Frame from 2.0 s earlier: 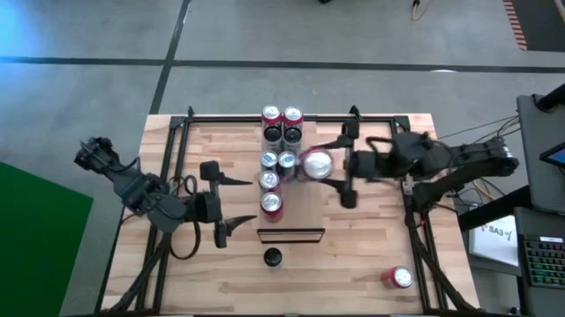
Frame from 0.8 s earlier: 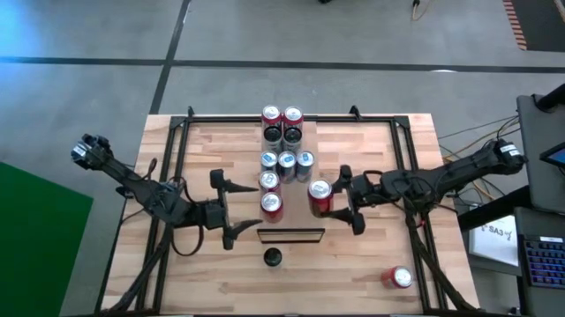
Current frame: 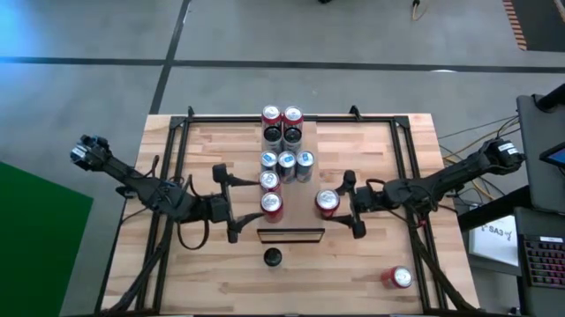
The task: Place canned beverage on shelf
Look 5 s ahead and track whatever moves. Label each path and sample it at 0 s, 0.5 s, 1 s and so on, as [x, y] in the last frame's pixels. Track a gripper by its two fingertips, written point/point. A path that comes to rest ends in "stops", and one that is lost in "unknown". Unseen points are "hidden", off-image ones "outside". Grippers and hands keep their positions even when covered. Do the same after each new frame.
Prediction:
red soda can: [327, 204] [319, 210] [315, 208] [311, 207] stops
robot's left gripper: [261, 185]/[265, 212] [261, 185]/[265, 212] [261, 185]/[265, 212] [261, 184]/[265, 210] [261, 184]/[265, 210] [261, 184]/[265, 210] [261, 184]/[265, 211] [261, 185]/[265, 212] [260, 188]/[264, 214] [259, 190]/[262, 213] [258, 199]/[259, 211]
robot's right gripper: [324, 217]/[321, 198] [316, 221]/[314, 202] [313, 214]/[313, 195] [310, 215]/[311, 197] [306, 217]/[307, 198] [306, 218]/[307, 197] [310, 214]/[311, 193] [318, 208]/[319, 185] [323, 199]/[324, 178] [332, 185]/[336, 175] [332, 191]/[332, 190]

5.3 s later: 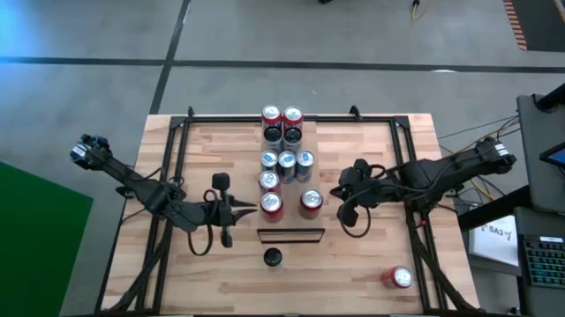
red soda can: [311, 204] [309, 205] [305, 205] [305, 205] [304, 206] [302, 207] stops
robot's right gripper: [331, 193]/[331, 192] [324, 199]/[324, 199] [318, 206]/[318, 206] [321, 198]/[321, 198] [316, 197]/[316, 197] [314, 207]/[314, 207] [317, 198]/[317, 197] [315, 191]/[315, 191] [313, 205]/[313, 205] [304, 192]/[304, 192] [306, 194]/[306, 194]

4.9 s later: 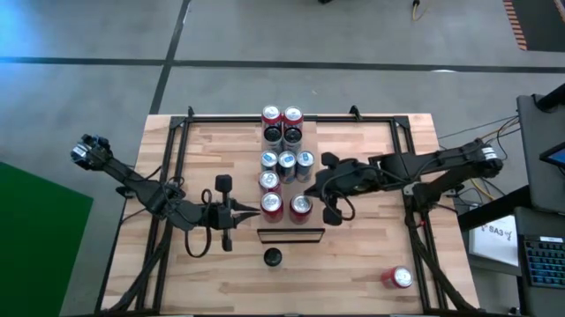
robot's left gripper: [260, 211]/[260, 211] [260, 211]/[260, 211] [260, 211]/[260, 211] [260, 210]/[260, 210] [268, 203]/[268, 203] [274, 204]/[274, 204] [275, 205]/[275, 205] [274, 209]/[274, 209] [272, 206]/[272, 206] [264, 202]/[264, 202] [259, 203]/[259, 203]
robot's right gripper: [305, 194]/[305, 194] [308, 199]/[308, 199] [312, 203]/[312, 203] [313, 201]/[313, 201] [313, 199]/[313, 199] [314, 199]/[314, 199] [314, 199]/[314, 199] [314, 199]/[314, 199] [299, 194]/[299, 194] [287, 184]/[287, 184] [274, 188]/[274, 188]

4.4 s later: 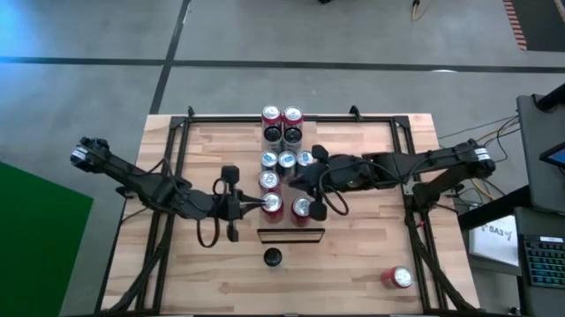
robot's left gripper: [264, 202]/[264, 202] [261, 203]/[261, 203] [257, 206]/[257, 206] [259, 201]/[259, 201] [260, 202]/[260, 202] [257, 205]/[257, 205] [269, 201]/[269, 201] [276, 204]/[276, 204] stops
robot's right gripper: [290, 185]/[290, 185] [275, 188]/[275, 187] [273, 189]/[273, 189] [279, 190]/[279, 190] [279, 196]/[279, 196] [280, 194]/[280, 194] [291, 202]/[291, 202] [305, 210]/[305, 210] [313, 205]/[313, 205] [315, 204]/[315, 204] [320, 202]/[320, 201]

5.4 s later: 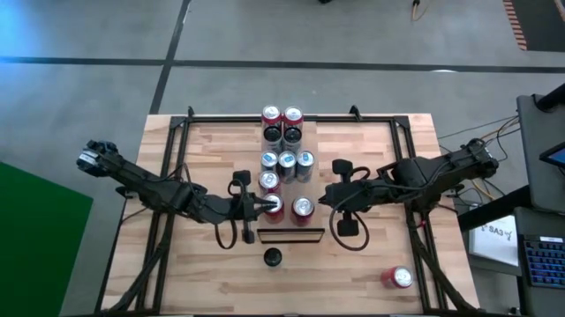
robot's left gripper: [276, 204]/[276, 204] [275, 207]/[275, 207] [269, 196]/[269, 196] [270, 187]/[270, 187] [270, 188]/[270, 188] [271, 193]/[271, 193] [272, 193]/[272, 193] [267, 192]/[267, 192] [260, 204]/[260, 204] [258, 210]/[258, 210] [258, 210]/[258, 210]

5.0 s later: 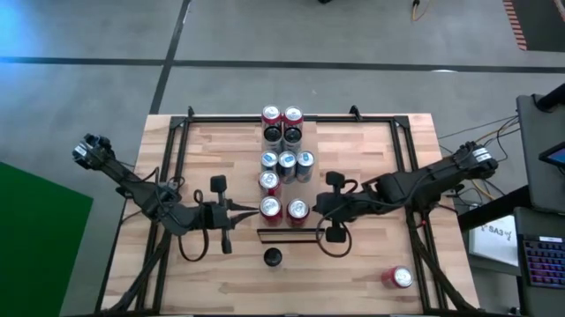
robot's left gripper: [258, 210]/[258, 210] [258, 210]/[258, 210] [258, 210]/[258, 210] [258, 210]/[258, 210] [258, 211]/[258, 211] [257, 214]/[257, 214] [255, 235]/[255, 235] [256, 255]/[256, 268] [262, 261]/[264, 281] [262, 253]/[266, 272] [262, 250]/[268, 267]
robot's right gripper: [313, 209]/[313, 209] [307, 213]/[307, 213] [307, 213]/[307, 213] [306, 225]/[306, 225] [300, 222]/[300, 222] [309, 234]/[309, 234] [325, 251]/[325, 251] [336, 270]/[336, 270] [327, 277]/[327, 277] [322, 283]/[322, 283] [321, 282]/[320, 282]

